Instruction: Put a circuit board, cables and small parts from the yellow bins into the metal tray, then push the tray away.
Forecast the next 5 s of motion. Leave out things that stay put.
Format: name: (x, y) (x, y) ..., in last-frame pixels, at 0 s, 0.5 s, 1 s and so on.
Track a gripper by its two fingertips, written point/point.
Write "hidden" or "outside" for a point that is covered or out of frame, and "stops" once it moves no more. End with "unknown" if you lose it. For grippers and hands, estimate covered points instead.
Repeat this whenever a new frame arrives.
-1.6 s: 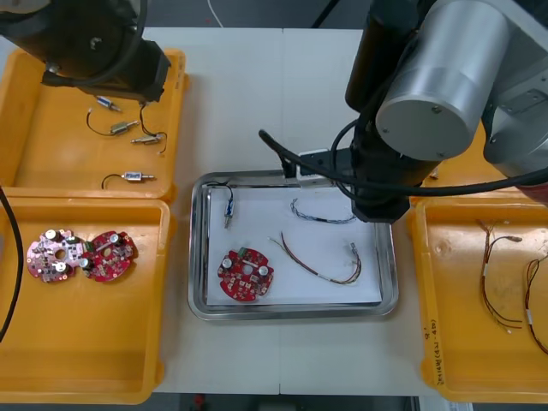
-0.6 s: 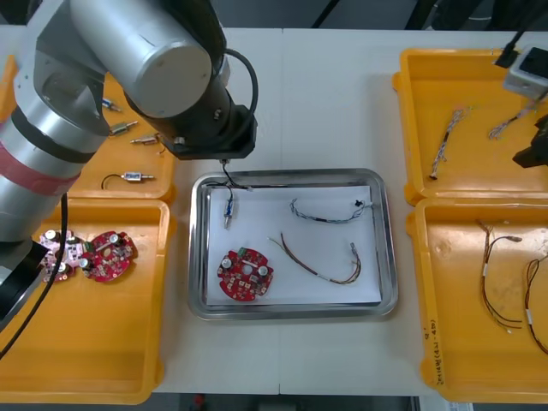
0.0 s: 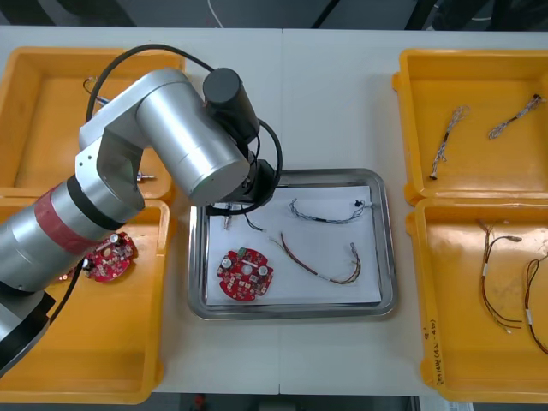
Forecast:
small blue solenoid with black wire: (246, 198) (253, 206) (259, 214) stops
robot's left gripper: (252, 193)/(243, 193) (258, 207)/(250, 206) (267, 208)/(240, 204) (249, 193)/(219, 192) (201, 161)/(170, 166) (146, 131)/(115, 139) (78, 116)/(45, 120) (49, 158)/(16, 164) (38, 204)/(4, 210) (35, 220)/(1, 225) (40, 223)/(7, 224)
robot's right gripper: outside outside outside outside outside outside outside outside (545, 253)/outside (478, 236)/(506, 224) (420, 244)/(441, 221)

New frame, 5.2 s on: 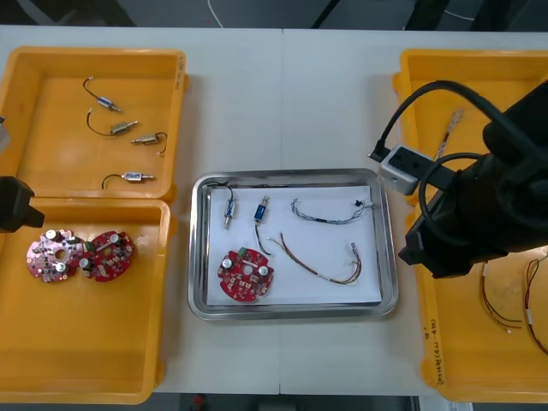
small blue solenoid with black wire: (259, 214) (259, 214) (259, 214) (259, 214) (259, 214) (259, 214) (259, 214) (255, 208) (255, 189) (263, 163) (276, 136)
metal tray: (293, 244) (293, 244) (293, 244) (293, 244) (293, 244) (293, 244) (293, 243) (288, 235) (288, 214) (294, 187) (302, 159)
small blue solenoid with black wire: (228, 206) (228, 206) (228, 206) (228, 206) (228, 206) (228, 206) (228, 206) (224, 201) (223, 183) (233, 156) (247, 127)
round red circuit board: (246, 274) (246, 274) (246, 274) (246, 274) (246, 274) (246, 274) (246, 273) (243, 266) (244, 246) (251, 215) (259, 184)
black and white twisted cable: (330, 214) (330, 214) hidden hidden (330, 214) (330, 214) (330, 213) (325, 204) (323, 184) (330, 160) (342, 138)
red, yellow and black cable: (321, 265) (321, 265) hidden hidden hidden (321, 265) (321, 264) (317, 255) (317, 233) (324, 206) (332, 180)
robot's right gripper: (403, 256)/(421, 230) (364, 286)/(369, 252) (304, 310)/(304, 276) (290, 323)/(289, 291) (292, 329)/(289, 298) (290, 334)/(286, 304) (291, 326)/(288, 297) (289, 310)/(288, 300) (291, 285)/(290, 277) (292, 249)/(291, 241) (301, 218)/(301, 211)

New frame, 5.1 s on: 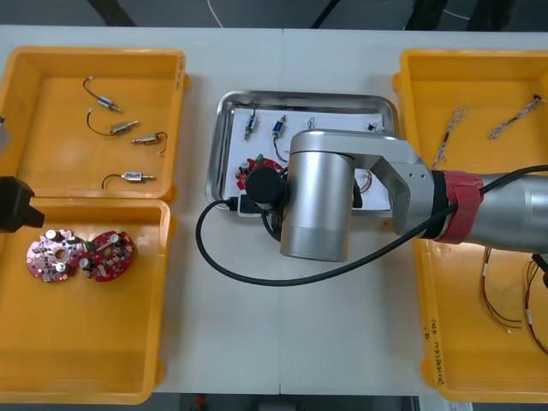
small blue solenoid with black wire: (278, 130) (280, 117) (271, 110) (265, 90) (267, 79) (270, 68) (271, 64) (271, 63) hidden (271, 63) (271, 63)
metal tray: (304, 153) (304, 139) (295, 129) (293, 106) (295, 96) (298, 86) (299, 82) stops
small blue solenoid with black wire: (250, 122) (253, 108) (243, 102) (238, 86) (241, 75) (244, 63) (245, 58) (245, 58) hidden (245, 57) (245, 57)
round red circuit board: (261, 177) (261, 162) (253, 153) (251, 133) (254, 122) (258, 111) (259, 107) stops
black and white twisted cable: (344, 134) (345, 121) (335, 111) (327, 89) (329, 78) (331, 67) hidden hidden hidden hidden (330, 62)
red, yellow and black cable: (334, 175) (334, 161) (326, 151) (323, 126) (324, 116) (324, 105) (324, 101) (324, 100) hidden hidden (324, 100)
robot's right gripper: (302, 214)/(302, 207) (302, 197)/(302, 190) (295, 186)/(295, 179) (294, 157)/(294, 151) (295, 139)/(295, 134) (299, 130)/(299, 124) (298, 136)/(299, 121) (300, 148)/(301, 121) (305, 152)/(310, 122) (334, 139)/(345, 107) (387, 137)/(413, 117)

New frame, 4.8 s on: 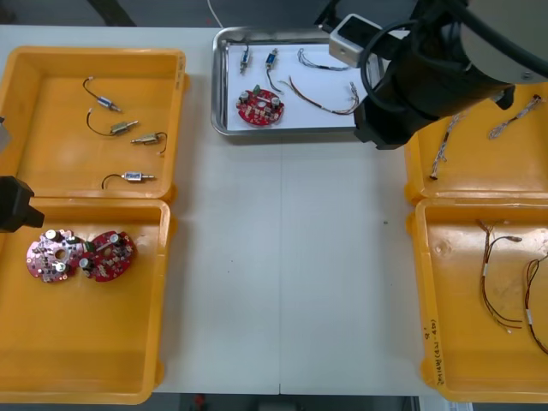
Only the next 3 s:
robot's right gripper: (361, 136)/(383, 111) (438, 144)/(467, 133) (530, 169)/outside outside outside stops

